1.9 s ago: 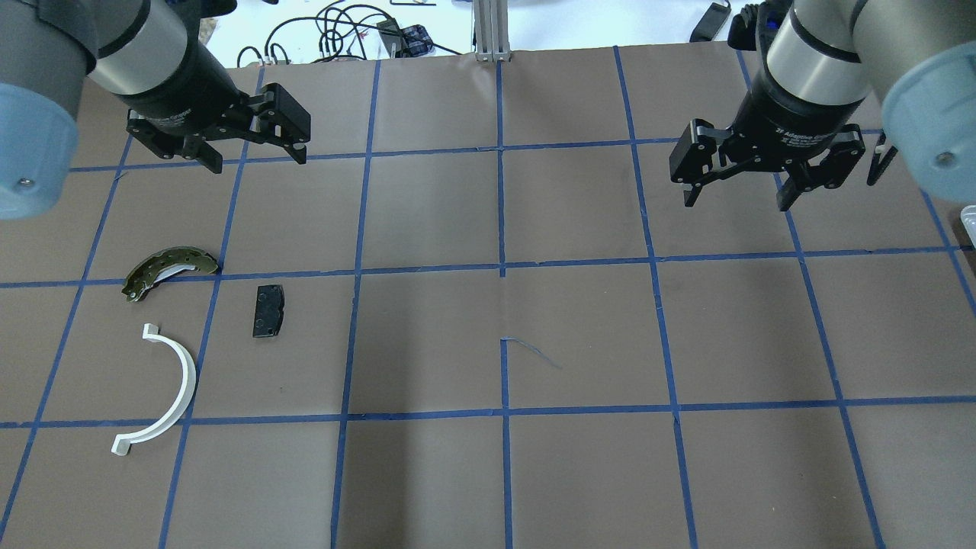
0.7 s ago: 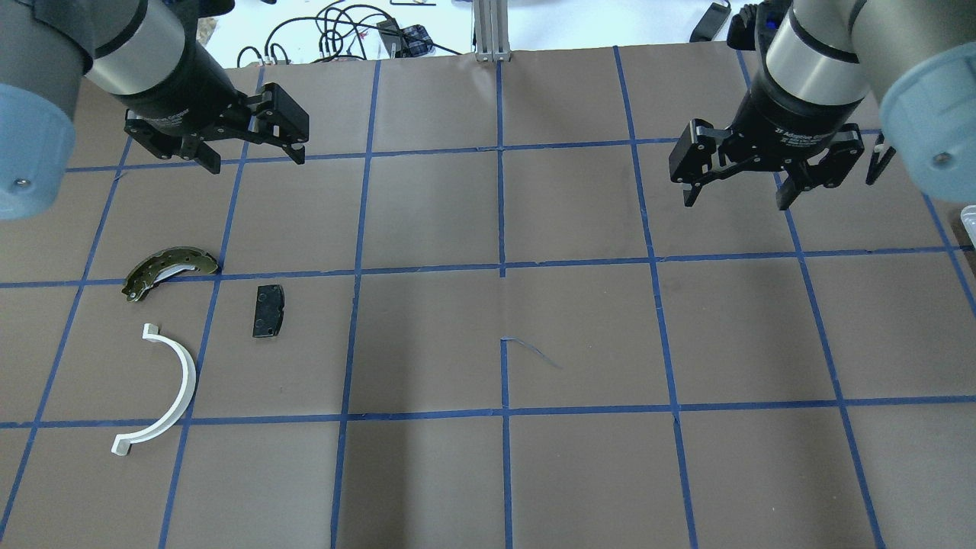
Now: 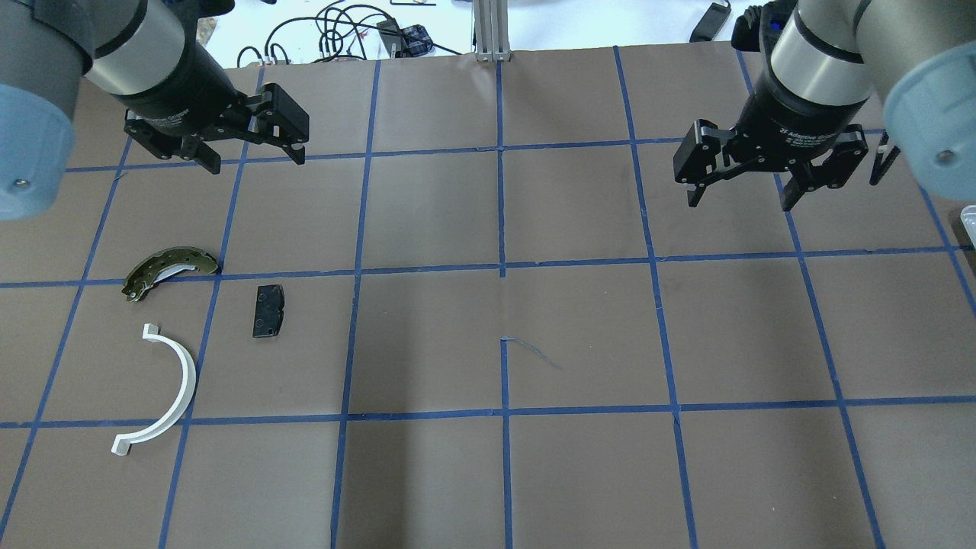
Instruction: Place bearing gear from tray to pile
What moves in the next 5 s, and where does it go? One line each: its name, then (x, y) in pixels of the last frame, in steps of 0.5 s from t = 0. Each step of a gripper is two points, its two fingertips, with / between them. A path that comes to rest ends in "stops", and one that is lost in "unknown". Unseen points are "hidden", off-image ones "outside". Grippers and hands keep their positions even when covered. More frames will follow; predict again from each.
robot's right gripper: (694, 200)/(780, 204) (702, 197)/(788, 203) (723, 194)/(808, 198) (812, 192)/(890, 180) (937, 205)/outside outside outside outside outside outside outside

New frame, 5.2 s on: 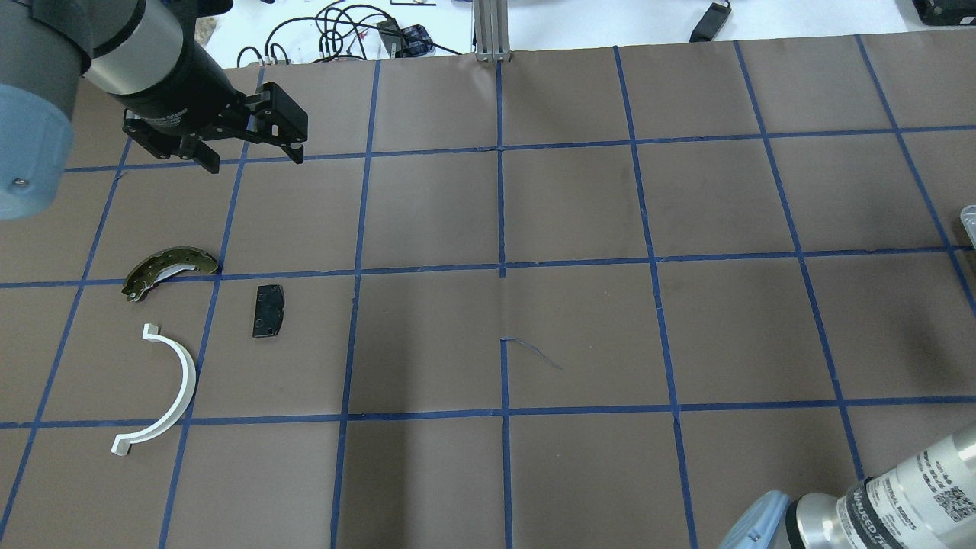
small black bearing gear: hidden hidden hidden hidden (934, 198) (824, 174) (685, 185) (577, 212) (512, 246) (493, 272) (474, 297)
robot's right gripper: outside outside outside outside (945, 196)/(949, 185) (827, 173)/(836, 165) (682, 181)/(696, 176) (570, 206)/(584, 202) (497, 252)/(511, 250) (467, 290)/(481, 288) (458, 292)/(494, 287)

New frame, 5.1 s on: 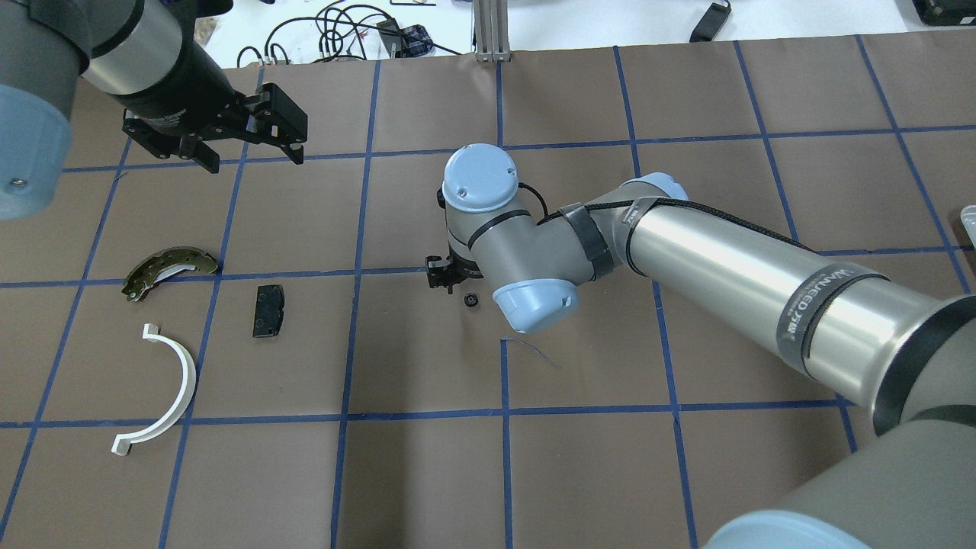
small black bearing gear: (471, 300) (471, 300) (471, 300) (471, 300) (471, 300) (471, 300) (471, 298) (470, 297) (446, 273) (389, 254) (333, 259)
robot's left gripper: (222, 166)/(299, 157) (233, 171)/(307, 162) (303, 205)/(366, 192) (400, 241)/(457, 231) (433, 277)/(486, 268) (442, 300)/(493, 293) (445, 306)/(493, 300) (462, 303)/(478, 301) (448, 277)/(462, 276) (392, 255)/(405, 253) (319, 261)/(332, 261)
robot's right gripper: (456, 287)/(499, 282) (502, 241)/(559, 234) (639, 196)/(698, 186) (786, 185)/(847, 178) (937, 204)/outside outside outside outside outside outside outside

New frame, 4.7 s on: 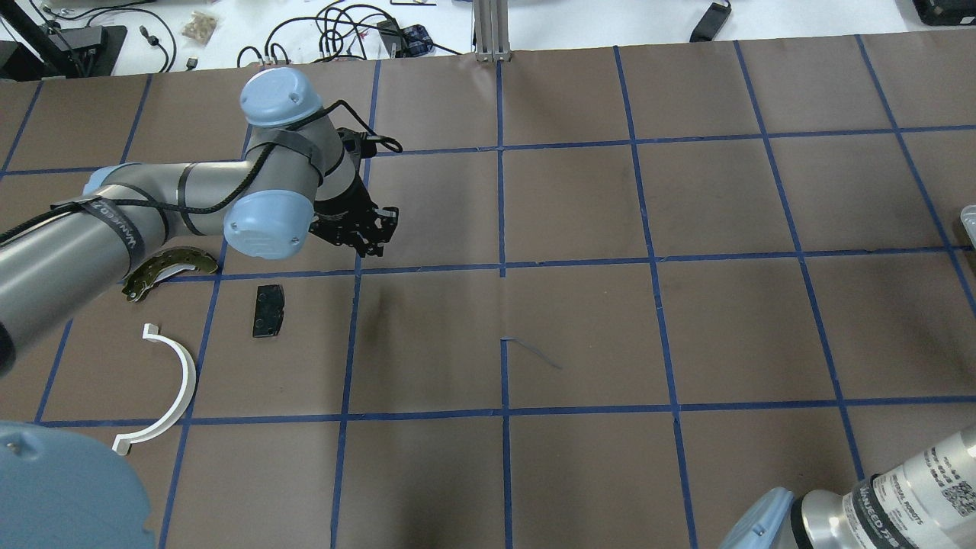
small black bearing gear: (369, 250) (316, 263) (263, 276) (239, 284) stops
small black bearing gear: hidden hidden hidden hidden hidden (871, 181) (743, 198) (617, 227) (518, 275) (478, 303) (464, 316)
robot's left gripper: (370, 253)/(383, 252) (293, 268)/(306, 268) (241, 281)/(254, 282) (231, 288)/(244, 289) (224, 283)/(249, 286) (207, 266)/(257, 273) (203, 258)/(257, 265) (210, 235)/(272, 238) (238, 213)/(308, 219) (245, 193)/(318, 202) (244, 178)/(320, 187)
robot's right gripper: outside outside outside outside outside (876, 175)/(889, 172) (739, 191)/(754, 190) (610, 220)/(624, 221) (509, 271)/(522, 273) (467, 301)/(480, 304) (452, 297)/(487, 305)

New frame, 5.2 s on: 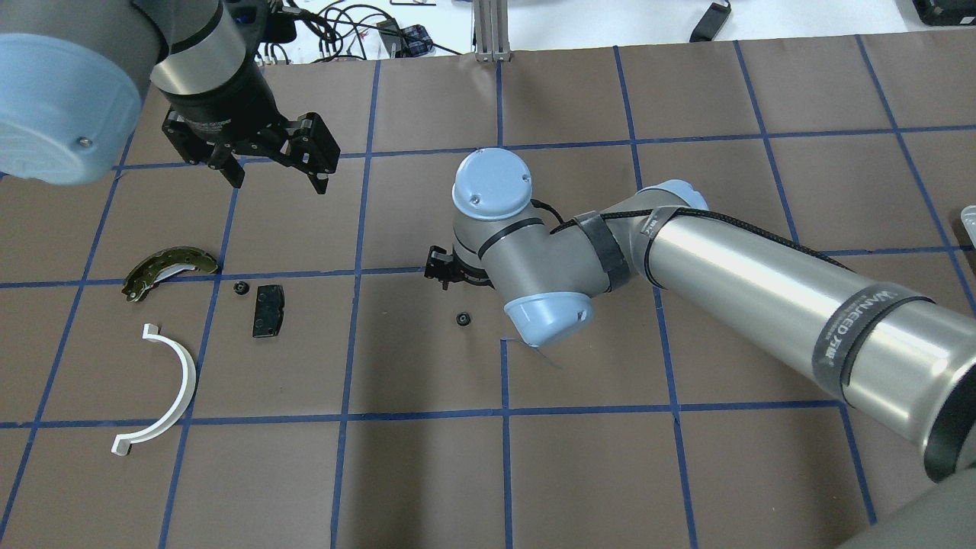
small black bearing gear: (464, 319) (464, 319) (464, 319) (464, 319) (464, 319) (464, 319) (461, 319) (459, 317) (439, 296) (385, 284) (311, 290)
robot's left gripper: (245, 183)/(321, 188) (270, 204)/(343, 208) (351, 251)/(413, 254) (417, 283)/(472, 283) (434, 297)/(488, 297) (433, 310)/(486, 311) (434, 315)/(478, 315) (453, 315)/(466, 314) (441, 294)/(455, 294) (373, 277)/(387, 277) (278, 283)/(291, 283)
robot's right gripper: (451, 285)/(502, 296) (517, 237)/(574, 244) (613, 219)/(678, 222) (680, 208)/(754, 210) (703, 199)/(782, 201) (698, 205)/(778, 208) (677, 207)/(758, 209) stops

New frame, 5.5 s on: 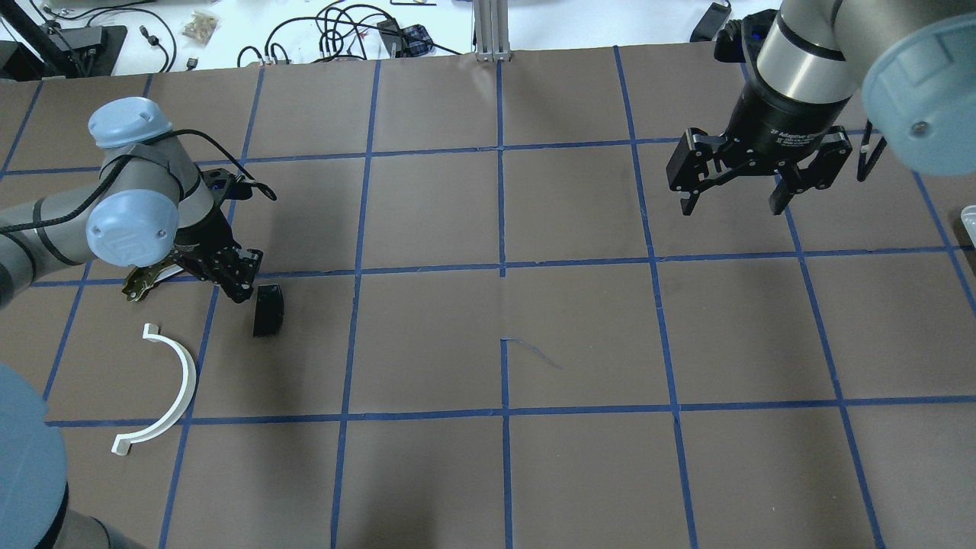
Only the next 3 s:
robot's left gripper: (236, 294)/(249, 295) (236, 299)/(249, 300) (225, 302)/(238, 302) (213, 302)/(249, 303) (203, 275)/(257, 275) (241, 194)/(310, 191) (255, 168)/(334, 168)

